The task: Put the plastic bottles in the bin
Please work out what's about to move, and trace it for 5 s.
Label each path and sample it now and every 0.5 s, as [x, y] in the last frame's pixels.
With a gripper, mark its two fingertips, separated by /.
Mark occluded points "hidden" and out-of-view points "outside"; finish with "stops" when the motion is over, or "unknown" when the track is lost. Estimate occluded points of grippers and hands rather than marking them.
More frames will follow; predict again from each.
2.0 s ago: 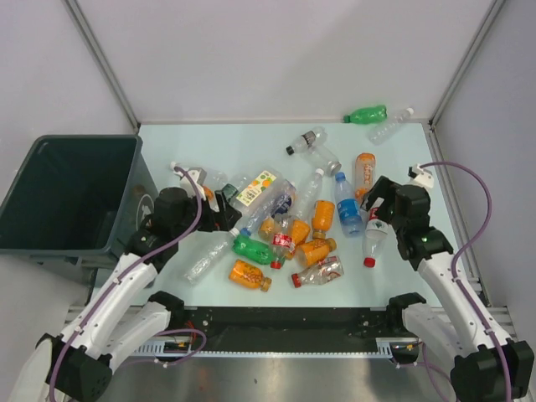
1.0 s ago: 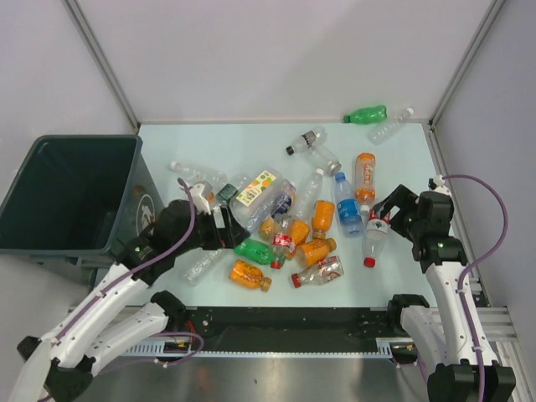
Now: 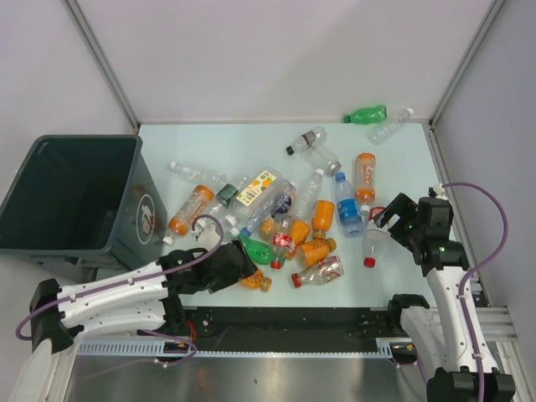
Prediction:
robot's left gripper: [229, 280]/[255, 268] [229, 287]/[252, 270] [232, 285]/[255, 268] [234, 281]/[249, 272] [234, 249]/[252, 245] [208, 192]/[229, 190] [132, 158]/[155, 150] [72, 149]/[97, 134] [76, 188]/[106, 168] [88, 181]/[123, 162] [121, 175]/[156, 163]

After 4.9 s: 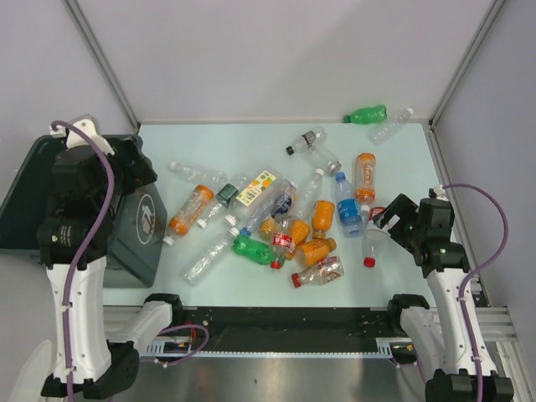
small cola bottle with red label: [281, 242] [281, 242] [281, 242] [281, 242] [281, 242] [281, 242] [279, 238] [265, 218] [248, 198] hidden hidden
robot's left gripper: [112, 174]/[148, 160] [168, 200]/[198, 200] [222, 214]/[249, 221] [251, 216]/[278, 221] [265, 228]/[292, 234] [268, 234]/[292, 239] [276, 235]/[286, 237] [262, 208]/[275, 209] [198, 170]/[214, 169] [124, 153]/[142, 148] [87, 153]/[108, 145]
robot's right gripper: [375, 217]/[397, 235] [364, 221]/[384, 240] [362, 226]/[384, 245] [369, 225]/[392, 244] stops

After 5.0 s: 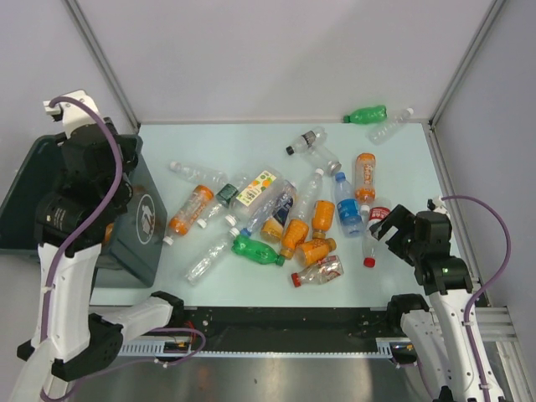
robot's left gripper: [87, 153]/[108, 145] [76, 184]/[101, 169] [89, 189]/[125, 168] [102, 176]/[139, 161] [183, 193]/[209, 194] [255, 207]/[283, 220] [282, 230]/[306, 249] [292, 255]/[312, 273] [297, 266]/[315, 284] [299, 274]/[312, 289] [304, 283]/[311, 293]
robot's right gripper: [372, 227]/[395, 245] [371, 227]/[394, 244] [370, 227]/[393, 243] [367, 227]/[391, 241] [362, 229]/[385, 241] [361, 230]/[384, 242] [361, 230]/[385, 242] stops

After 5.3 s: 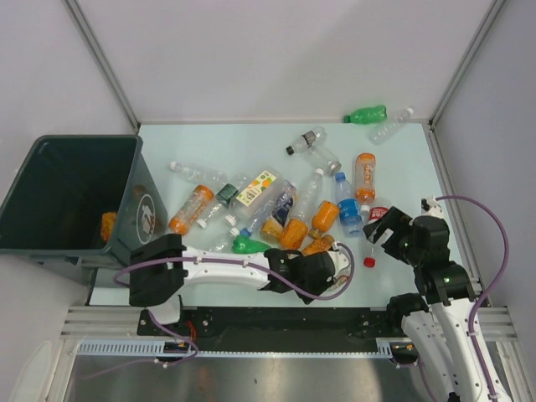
small orange juice bottle: [315, 250] [321, 255] stops
robot's left gripper: [309, 284]/[316, 294] [298, 246]/[308, 256] [194, 177]/[210, 179] [97, 166]/[114, 158] [76, 185]/[110, 163] [88, 182]/[124, 162] [135, 178]/[169, 170] [221, 201]/[247, 212] [286, 221]/[311, 239] [302, 229]/[326, 246] [312, 242]/[334, 260]

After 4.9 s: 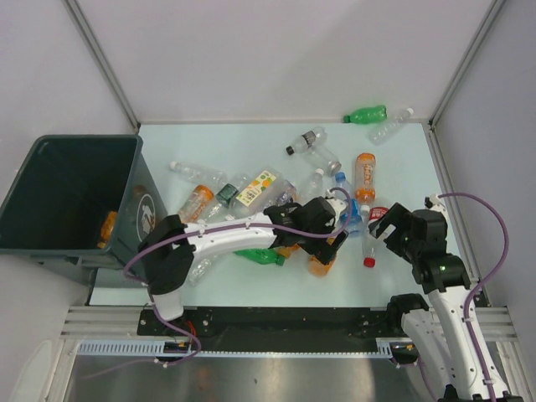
small orange juice bottle: [107, 229] [107, 229] [107, 229] [107, 229] [107, 229] hidden hidden hidden hidden hidden [101, 242]
small orange juice bottle: [323, 258] [323, 258] [322, 255] hidden hidden hidden hidden hidden hidden hidden [114, 219]
robot's left gripper: [310, 240]/[333, 258] [312, 252]/[334, 269] [316, 258]/[323, 264] [292, 221]/[306, 230] [209, 166]/[229, 168] [97, 157]/[119, 147] [69, 192]/[103, 169] [79, 191]/[117, 171] [147, 174]/[182, 171] [201, 192]/[225, 200] [217, 206]/[237, 212]
robot's right gripper: [372, 225]/[395, 242] [372, 225]/[395, 242] [372, 227]/[395, 243] [373, 227]/[396, 244] [373, 227]/[396, 244] [373, 227]/[396, 244] [371, 228]/[394, 245] [368, 227]/[391, 243] [342, 224]/[365, 236] [321, 215]/[344, 227] [317, 210]/[338, 223]

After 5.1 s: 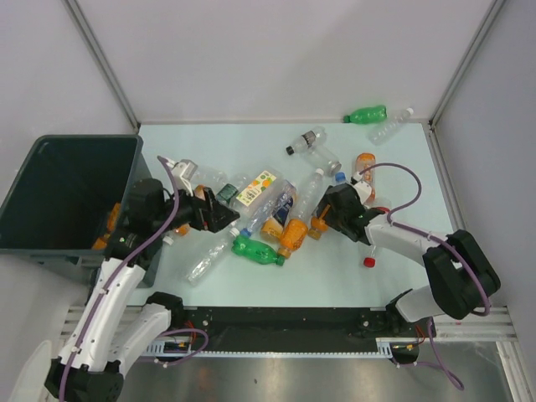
small orange juice bottle: [322, 219] [308, 217] [293, 215] [276, 210] [250, 193] [224, 177] [157, 162] [69, 158] hidden hidden hidden
robot's left gripper: [219, 208]/[238, 214] [229, 218]/[248, 224] [253, 225]/[270, 234] [271, 225]/[289, 232] [273, 224]/[282, 227] [231, 199]/[246, 200] [162, 168]/[181, 165] [78, 179]/[96, 168] [62, 188]/[98, 164] [129, 165]/[167, 161] [205, 203]/[234, 206]
robot's right gripper: [317, 211]/[337, 222] [321, 211]/[331, 217] [302, 205]/[314, 208] [276, 210]/[285, 209] [271, 209]/[285, 207] [282, 211]/[301, 209] [297, 215]/[320, 215] [299, 216]/[323, 218] [301, 216]/[326, 219] [315, 215]/[341, 222] [325, 217]/[351, 227]

